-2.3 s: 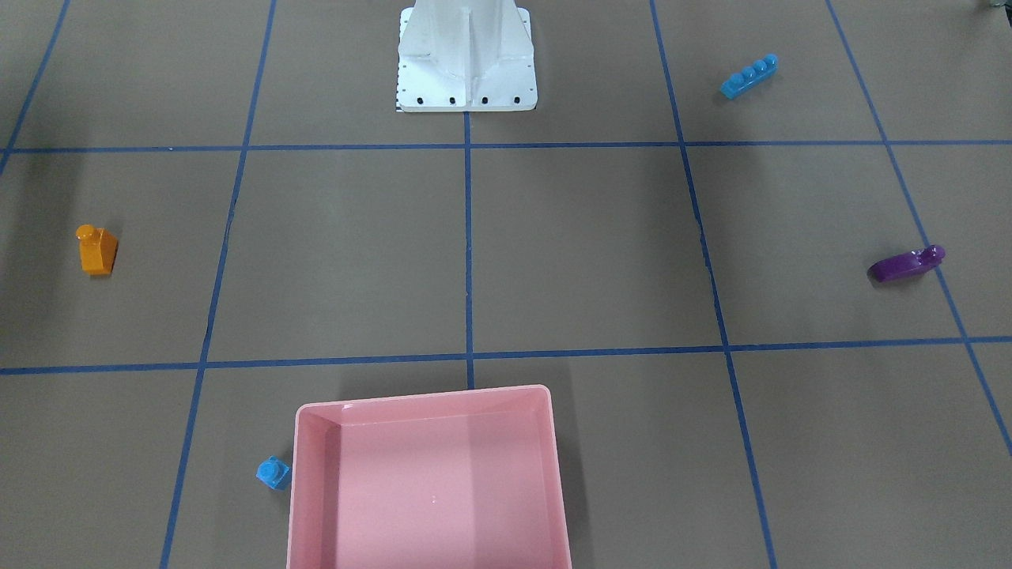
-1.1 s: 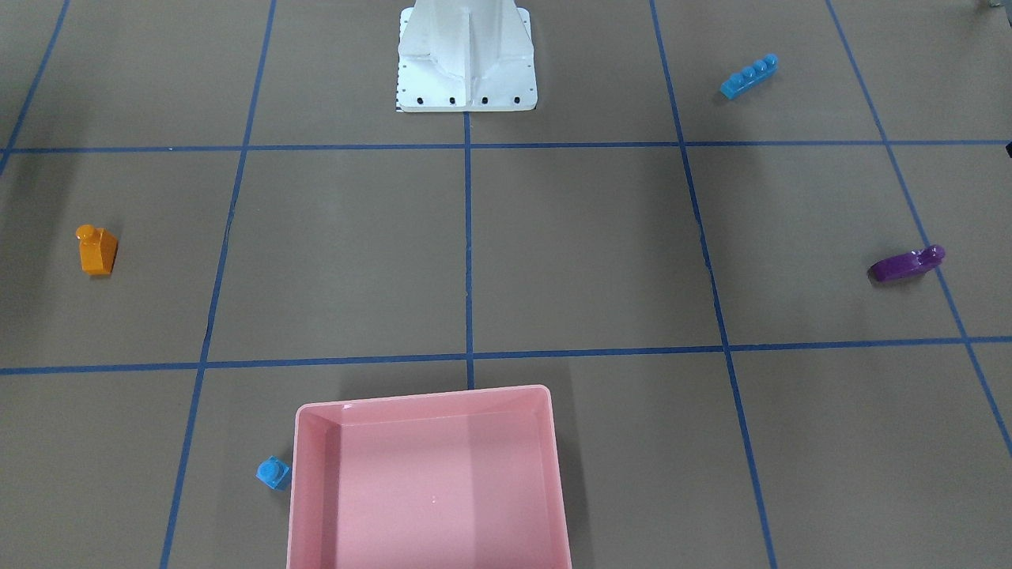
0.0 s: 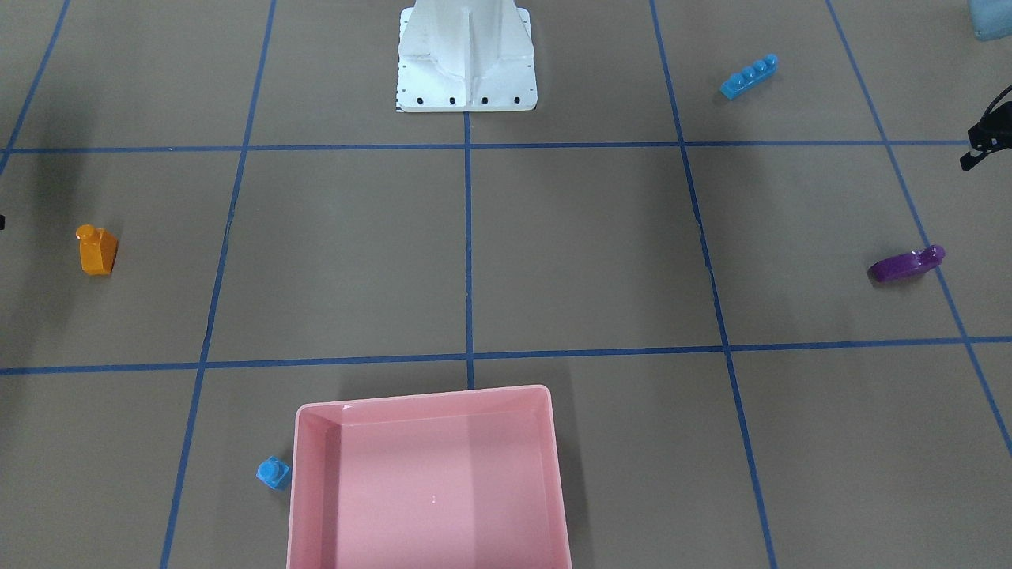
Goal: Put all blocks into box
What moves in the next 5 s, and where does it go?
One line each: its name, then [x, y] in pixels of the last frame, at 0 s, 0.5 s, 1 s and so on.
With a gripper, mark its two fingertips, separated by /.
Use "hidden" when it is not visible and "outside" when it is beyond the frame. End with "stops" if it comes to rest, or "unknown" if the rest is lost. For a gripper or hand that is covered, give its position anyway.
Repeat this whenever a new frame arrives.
orange block: [96, 251] [96, 251] [105, 256] [119, 264] [154, 296] [247, 395] [340, 493] [396, 491] [444, 496] stops
purple block: [906, 264] [906, 264] [906, 264] [906, 264] [906, 264] [906, 264] [906, 264] [906, 264] [907, 265] [909, 270] [847, 291]
robot's left gripper: outside/[965, 167] outside/[964, 168] outside/[964, 168] outside/[961, 172] [1010, 208]/[945, 194] [1002, 237]/[943, 204] [993, 251]/[952, 213] [980, 269]/[941, 226] [943, 274]/[909, 232] [929, 290]/[899, 250] [891, 282]/[876, 267]
robot's right gripper: [2, 225]/outside [90, 227]/[35, 232] [122, 234]/[68, 238] [120, 248]/[94, 251] [166, 282]/[144, 284] [275, 391]/[251, 387] [364, 483]/[338, 473] [404, 479]/[373, 468] [406, 489]/[335, 463] [307, 481]/[239, 455] [229, 458]/[166, 438]

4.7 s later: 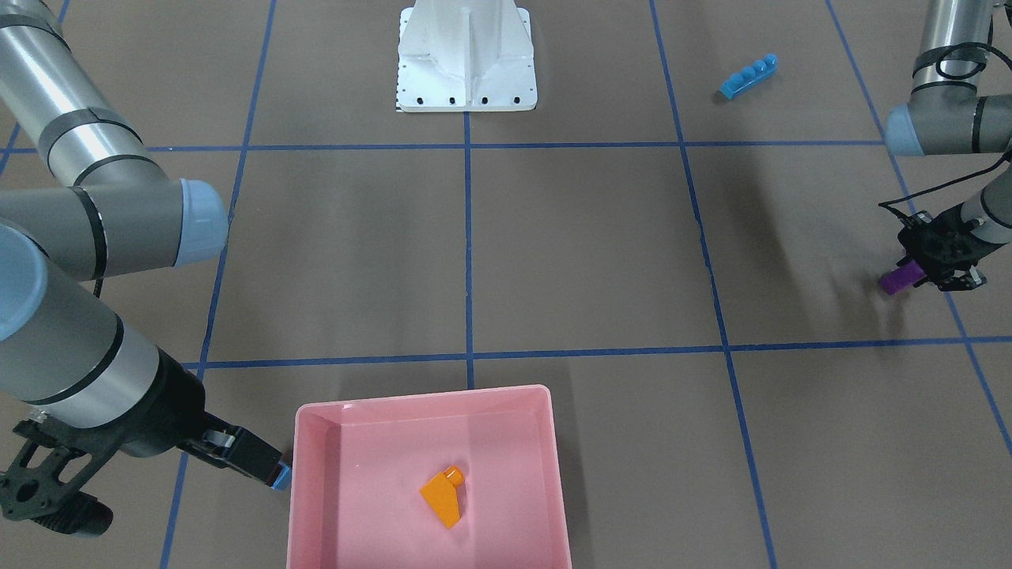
purple block: [911, 272] [789, 308] [666, 344] [573, 383] [522, 427] [476, 466] stops
robot's left gripper: [918, 286]/[898, 261] [848, 294]/[831, 280] [694, 333]/[673, 320] [554, 384]/[529, 375] [500, 444]/[473, 439] [485, 427]/[413, 423] [537, 330]/[465, 328] [648, 246]/[586, 236] [698, 193]/[640, 182] [724, 154]/[674, 136] [737, 113]/[696, 90]
robot's right gripper: [274, 475]/[208, 450] [169, 435]/[107, 420] [71, 367]/[8, 363] [43, 342]/outside [33, 329]/outside outside outside outside outside outside outside

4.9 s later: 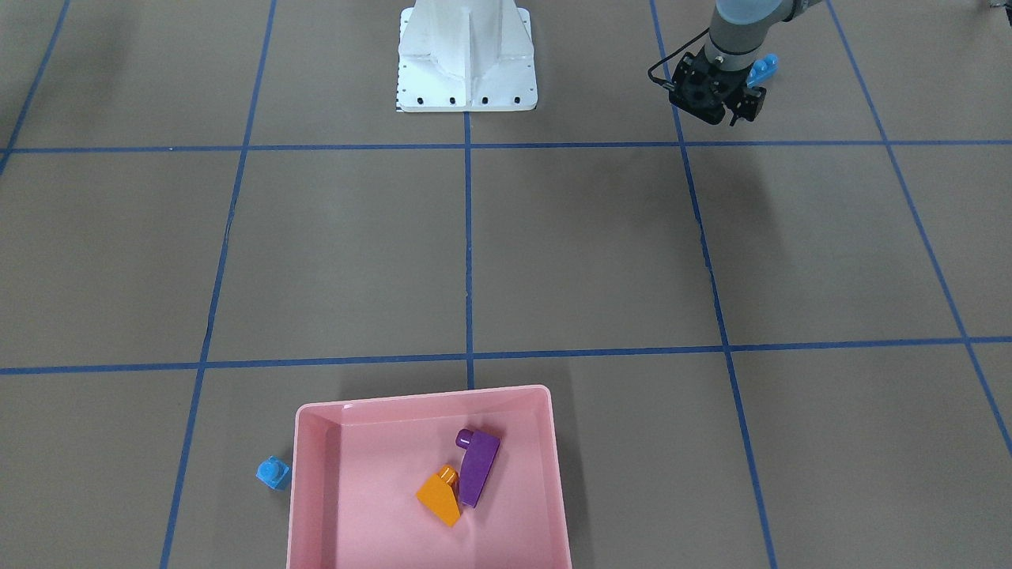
green block: hidden hidden hidden [226, 391] [337, 424] [370, 443] [401, 462] [411, 468] stops
long blue block: [749, 76] [749, 76] [749, 76] [749, 76] [749, 76] [741, 74] [733, 72] [687, 106] [623, 180] [566, 325] [508, 469]
robot's left gripper: [732, 121]/[689, 98] [752, 96]/[714, 73] [758, 84]/[722, 61] [755, 80]/[720, 57] [756, 81]/[723, 59] [752, 80]/[728, 65] [739, 76]/[726, 67] [697, 102]/[682, 93] [624, 178]/[604, 170] [546, 328]/[520, 322] [512, 461]/[485, 459]
robot's right gripper: outside outside [38, 329]/[12, 331] [246, 383]/[219, 383] [354, 415]/[329, 413] [391, 432]/[366, 429] [402, 453]/[356, 447] [257, 448]/[190, 437] [102, 412]/[41, 406] [139, 445]/[74, 437] [195, 473]/[131, 463]

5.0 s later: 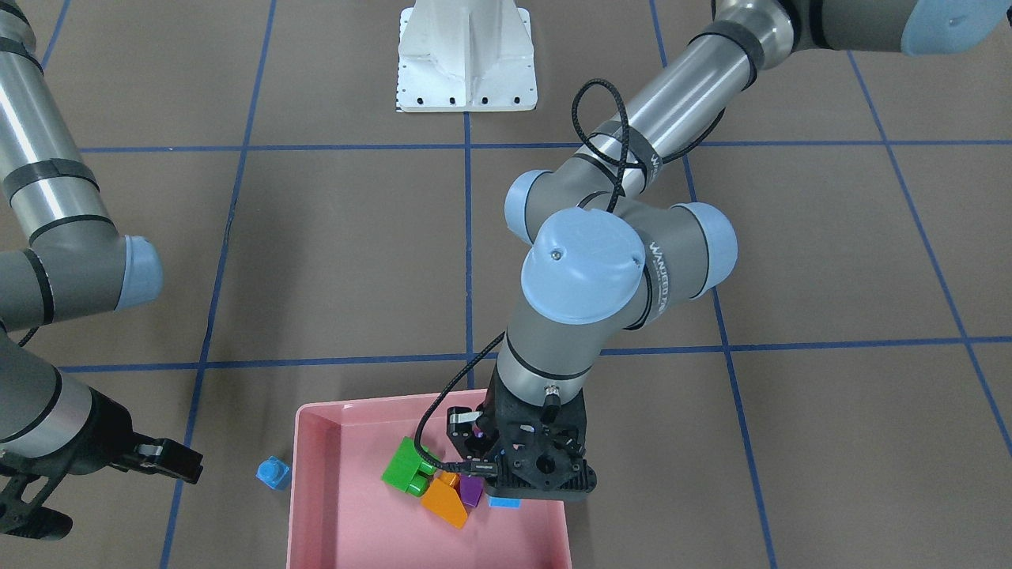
long blue block: [504, 477] [510, 493] [515, 508] [520, 522] stops
small blue block: [274, 473] [274, 473] [274, 473] [274, 472] [275, 471] [276, 470] [283, 476] [308, 500] [333, 525] [370, 496] [407, 465]
robot's left gripper: [512, 466]/[484, 463] [519, 502]/[445, 499] [516, 489]/[427, 485] [507, 476]/[417, 471] [503, 470]/[414, 465] [501, 468]/[411, 463] [499, 467]/[410, 462] [505, 469]/[416, 463] [574, 457]/[492, 447] [755, 447]/[680, 433] [921, 361]/[845, 342]
robot's right gripper: [197, 475]/[133, 465] [222, 498]/[164, 477] [215, 522]/[183, 476] [241, 514]/[225, 457] [274, 494]/[257, 440] [285, 495]/[267, 441] [281, 486]/[272, 460] [232, 524]/[226, 500] [331, 543]/[319, 518] [442, 477]/[401, 443] [214, 437]/[167, 409]

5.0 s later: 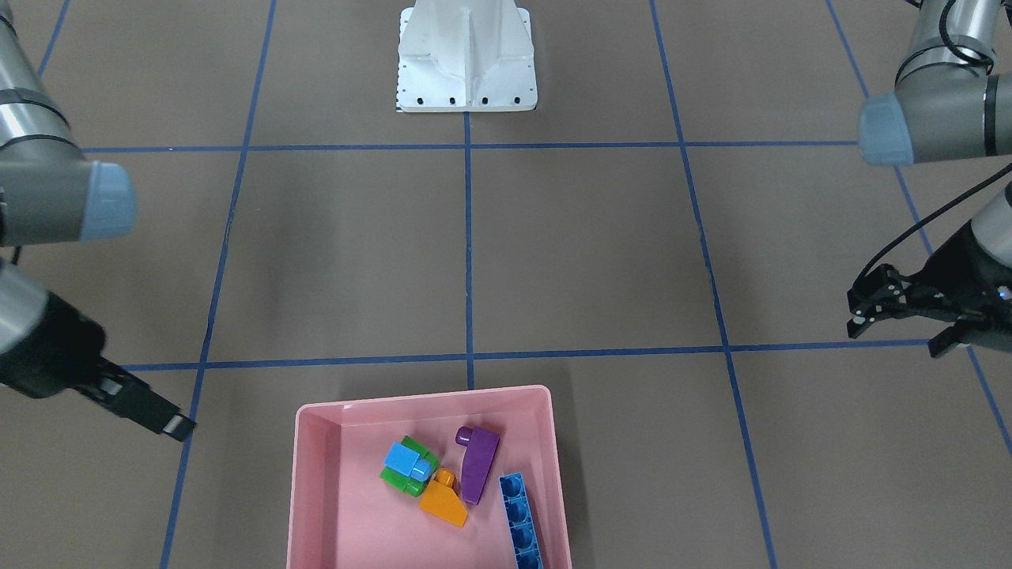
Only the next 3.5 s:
robot's left gripper: [924, 354]/[848, 335] [960, 270]/[887, 254] [1008, 227]/[937, 211] outside/[945, 193] outside/[955, 191] outside/[982, 187] outside/[974, 182] outside/[972, 169]
robot's right gripper: [196, 432]/[149, 405] outside outside outside outside outside outside outside

